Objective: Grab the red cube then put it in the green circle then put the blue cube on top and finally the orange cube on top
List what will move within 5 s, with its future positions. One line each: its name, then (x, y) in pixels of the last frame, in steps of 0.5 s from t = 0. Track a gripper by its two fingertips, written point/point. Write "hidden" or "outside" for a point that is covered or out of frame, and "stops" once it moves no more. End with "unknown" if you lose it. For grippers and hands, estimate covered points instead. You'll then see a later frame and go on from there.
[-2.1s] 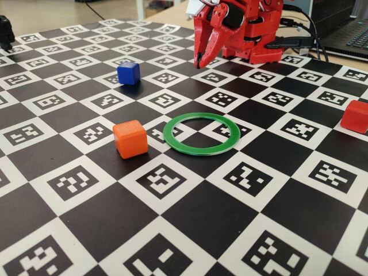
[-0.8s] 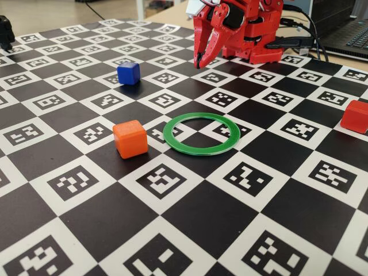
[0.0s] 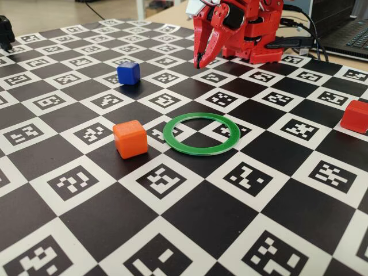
red robot gripper: (197, 68)/(200, 68) (197, 68)/(200, 68) (197, 68)/(200, 68) (197, 68)/(200, 68) (201, 62)/(204, 62) (218, 40)/(221, 39) outside outside outside (346, 27)/(367, 22) (333, 63)/(367, 62)

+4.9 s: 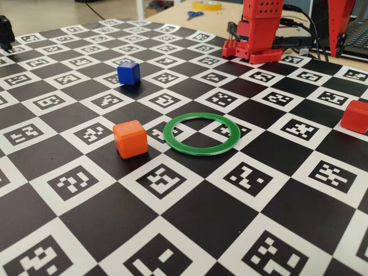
red cube: (357, 117) (357, 117) (357, 117) (357, 117) (357, 117) (355, 116) (350, 114) (345, 112) (329, 105) (281, 78) (234, 51)
red robot gripper: (335, 57)/(367, 55) (327, 86)/(367, 89) (336, 94)/(367, 101) (340, 102)/(367, 110) (334, 111)/(367, 122) (332, 113)/(367, 126) (332, 113)/(367, 126) (330, 112)/(362, 124) (316, 105)/(343, 117) (276, 79)/(288, 89) (236, 52)/(232, 61)

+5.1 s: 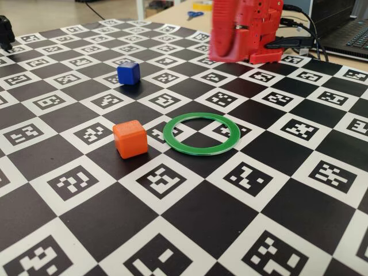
red cube: (224, 46) (210, 75) (197, 103) (198, 113) (198, 120) (202, 121) (203, 121) (202, 122) stops
red robot gripper: (228, 47)/(221, 56) (217, 74)/(203, 86) (207, 101)/(184, 116) (208, 112)/(186, 125) (208, 117)/(186, 132) (211, 118)/(191, 134) (212, 119)/(190, 136) (212, 118)/(181, 139) (209, 104)/(170, 121) (192, 52)/(149, 54) (189, 5)/(151, 8)

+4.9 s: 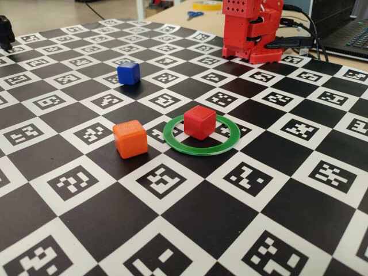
blue cube: (129, 74) (129, 74) (129, 74) (129, 74) (129, 74) (129, 74) (129, 74) (129, 74) (144, 64) (163, 58) (183, 57)
red robot gripper: (193, 0)/(155, 5) (176, 23)/(133, 22) (160, 46)/(111, 39) (148, 63)/(98, 53) (145, 73)/(96, 63) (143, 77)/(101, 69) (141, 79)/(107, 74) (141, 79)/(115, 76) (156, 67)/(130, 68) (176, 60)/(149, 65) (195, 58)/(170, 65)

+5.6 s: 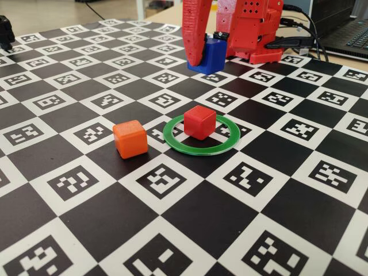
blue cube: (207, 56) (204, 74) (201, 92) (200, 99) stops
red robot gripper: (219, 55)/(195, 66) (216, 72)/(192, 84) (212, 89)/(189, 103) (211, 97)/(178, 114) (211, 95)/(167, 116) (210, 79)/(162, 94) (199, 53)/(142, 55) (178, 60)/(109, 56) (161, 99)/(89, 102) (156, 128)/(89, 134) (154, 142)/(90, 150)

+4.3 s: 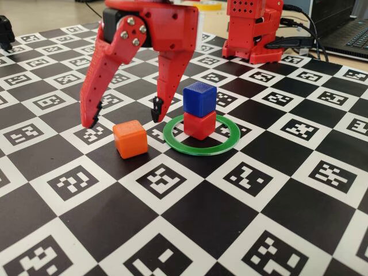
orange cube: (131, 139) (131, 139) (131, 139) (130, 136) (128, 126) (126, 117) (135, 62) (174, 27) (197, 39) (200, 57) (206, 64)
red robot gripper: (157, 122)/(88, 128) (155, 136)/(89, 143) (152, 145)/(97, 152) (148, 141)/(107, 148) (146, 132)/(106, 139) (143, 123)/(105, 130) (152, 72)/(111, 73) (190, 38)/(151, 40) (211, 44)/(178, 53) (213, 58)/(181, 71) (218, 63)/(189, 79)

